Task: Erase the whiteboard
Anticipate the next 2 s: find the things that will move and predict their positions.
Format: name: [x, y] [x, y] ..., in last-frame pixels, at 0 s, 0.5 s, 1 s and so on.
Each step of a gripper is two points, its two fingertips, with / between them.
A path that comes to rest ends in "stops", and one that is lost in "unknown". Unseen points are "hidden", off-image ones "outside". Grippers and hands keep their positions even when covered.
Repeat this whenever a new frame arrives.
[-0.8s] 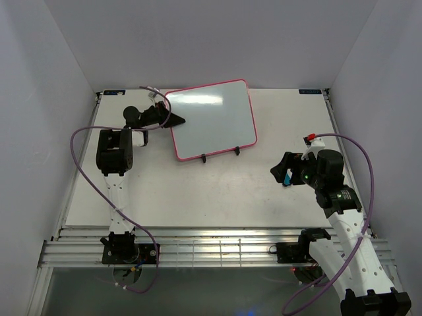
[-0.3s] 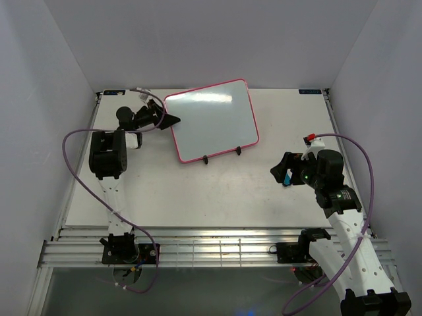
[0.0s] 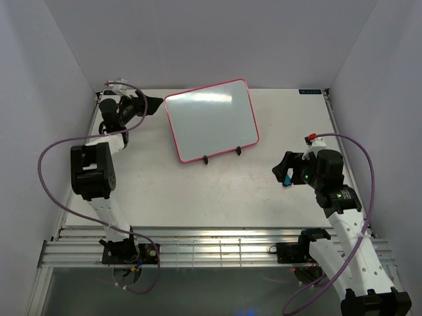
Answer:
robot's left gripper: [150, 98]/[162, 99] [102, 106]/[121, 94] [114, 136]/[139, 132] [106, 153]/[132, 150] [106, 158]/[132, 154]
robot's right gripper: [273, 168]/[293, 168] [287, 151]/[309, 152] [292, 157]/[317, 157] [294, 161]/[319, 160] [295, 162]/[320, 162]

